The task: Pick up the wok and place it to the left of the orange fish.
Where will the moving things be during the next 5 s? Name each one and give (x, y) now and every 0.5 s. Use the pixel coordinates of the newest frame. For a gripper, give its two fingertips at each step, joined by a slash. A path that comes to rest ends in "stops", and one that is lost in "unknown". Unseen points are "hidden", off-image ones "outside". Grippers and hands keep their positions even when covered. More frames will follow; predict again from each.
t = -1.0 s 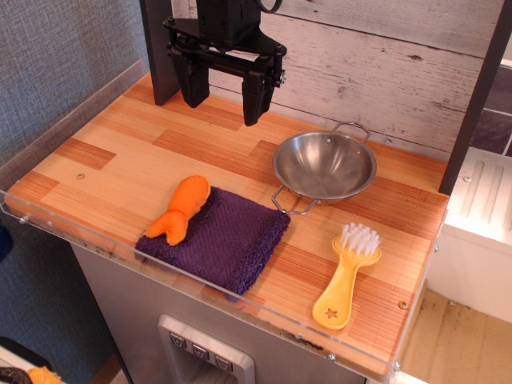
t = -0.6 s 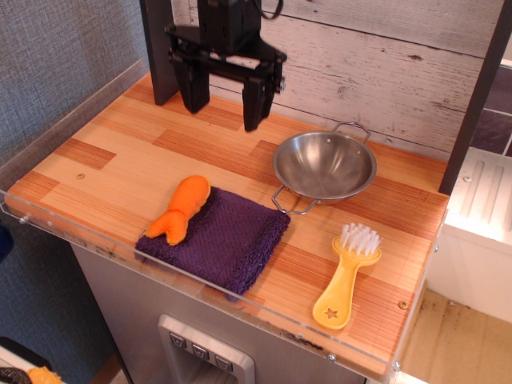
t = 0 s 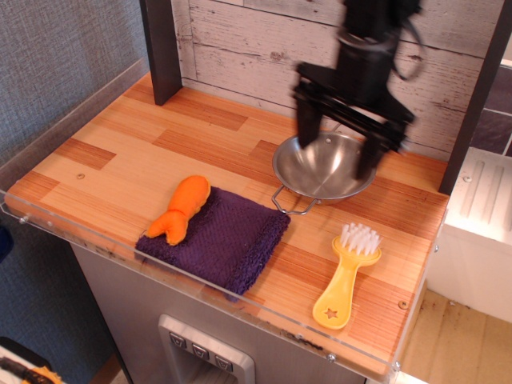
small steel wok: (324, 167) (324, 167) (324, 167) (324, 158) (318, 143) (188, 125) (74, 137) (78, 152) (98, 148) (105, 150) (105, 150)
black robot gripper: (305, 147)/(362, 178) (350, 176)/(405, 206) (342, 186)/(394, 214) (348, 175)/(378, 192) (351, 153)/(366, 163) (224, 134)/(239, 144) (107, 144)/(122, 153) (107, 160)/(122, 168) (129, 161)/(143, 170) (122, 157)/(164, 168) (115, 110)/(172, 123)

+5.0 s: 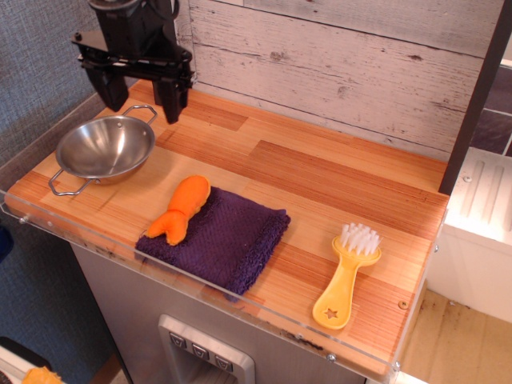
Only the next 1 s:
black robot gripper: (115, 110)/(172, 123) (136, 122)/(189, 138) (149, 129)/(200, 147)

